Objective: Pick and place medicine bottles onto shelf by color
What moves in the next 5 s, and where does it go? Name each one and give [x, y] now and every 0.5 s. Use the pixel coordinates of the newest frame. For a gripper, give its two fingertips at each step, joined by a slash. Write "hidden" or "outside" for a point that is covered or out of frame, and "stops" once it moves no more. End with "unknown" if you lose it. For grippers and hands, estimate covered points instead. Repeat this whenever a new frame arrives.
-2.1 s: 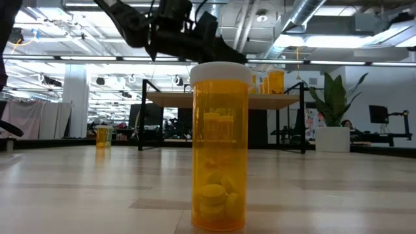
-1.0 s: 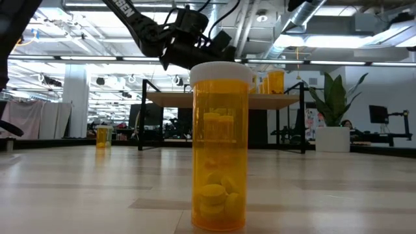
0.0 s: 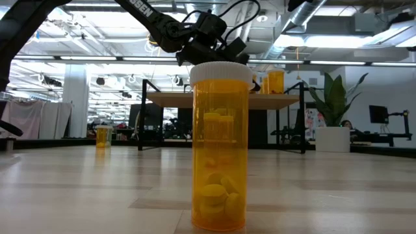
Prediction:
robot's left gripper: [259, 89]/[259, 89] [255, 89]/[255, 89] [247, 92]/[247, 92] [254, 89]/[254, 89] [247, 90]/[247, 90] [248, 89]/[248, 89] [247, 95]/[247, 95] [247, 97]/[247, 97] [242, 97]/[242, 97] [246, 95]/[246, 95] [246, 91]/[246, 91]

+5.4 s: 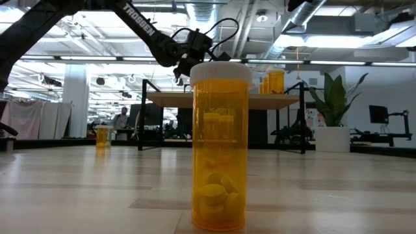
robot's left gripper: [243, 92]/[243, 92] [243, 92]/[243, 92] [226, 53]/[226, 53] [140, 41]/[140, 41] [101, 59]/[101, 58] [82, 104]/[94, 107] [89, 115]/[107, 117] [93, 124]/[113, 123] [94, 128]/[111, 127] [93, 128]/[110, 127] [95, 128]/[107, 128]
robot's right gripper: [290, 8]/[290, 13] [290, 8]/[289, 13] [288, 7]/[288, 12] outside outside outside outside outside outside stops

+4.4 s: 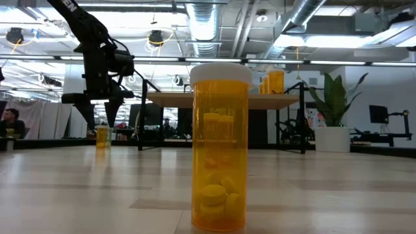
small amber pill bottle: [101, 136] [101, 136] [101, 136] [100, 135] [98, 119] [112, 76] [148, 50] [180, 59] [193, 68] [190, 77] [192, 82]
robot's left gripper: [94, 128]/[110, 127] [94, 128]/[108, 127] [96, 128]/[106, 128] [98, 128]/[105, 128] [95, 110]/[101, 109] [111, 66]/[116, 64] [146, 41]/[151, 38] [183, 50]/[187, 47] [190, 62]/[194, 59] [187, 72]/[191, 70] [189, 75]/[193, 73]

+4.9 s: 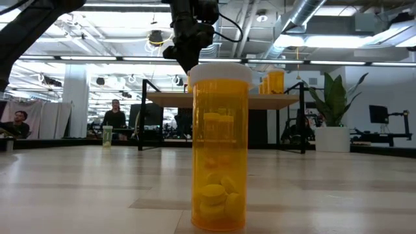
robot's left gripper: [189, 76]/[193, 73] [189, 76]/[193, 73] [187, 77]/[194, 74] [192, 55]/[200, 49] [164, 8]/outside [138, 4]/outside [134, 12]/[140, 1] stops
robot's right gripper: outside outside outside outside outside [189, 19]/[189, 20] [172, 68]/[172, 68] [176, 73]/[176, 73] [176, 88]/[177, 88] [184, 88]/[184, 88] [194, 92]/[195, 92]

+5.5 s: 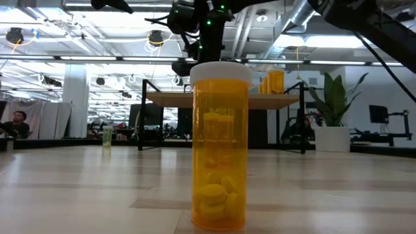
robot's left gripper: [133, 13]/[138, 1] [134, 14]/[139, 1] [162, 32]/[165, 24] [187, 53]/[187, 52] [208, 88]/[208, 88] [214, 90]/[214, 90] [217, 89]/[217, 89] [221, 83]/[221, 83] [217, 89]/[217, 89] [183, 52]/[183, 52] [162, 40]/[162, 40]
robot's right gripper: [206, 94]/[206, 94] [210, 92]/[210, 92] [244, 24]/[244, 24] [293, 18]/[294, 18] [309, 27]/[309, 27] [311, 28]/[311, 28] [311, 28]/[311, 28] [309, 27]/[309, 27] [307, 27]/[307, 27] [246, 40]/[246, 40] [196, 65]/[196, 65]

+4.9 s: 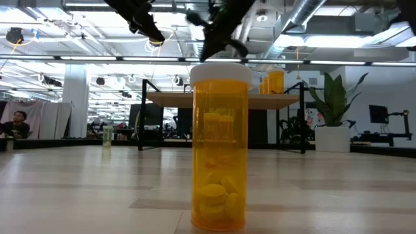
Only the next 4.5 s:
robot's right gripper: [201, 60]/[201, 60] [200, 88]/[200, 88] [209, 90]/[209, 90] [218, 93]/[218, 93] [229, 93]/[229, 93] [233, 93]/[234, 93] [231, 93]/[231, 93] [215, 86]/[216, 86] [225, 87]/[225, 87] [236, 93]/[236, 93]

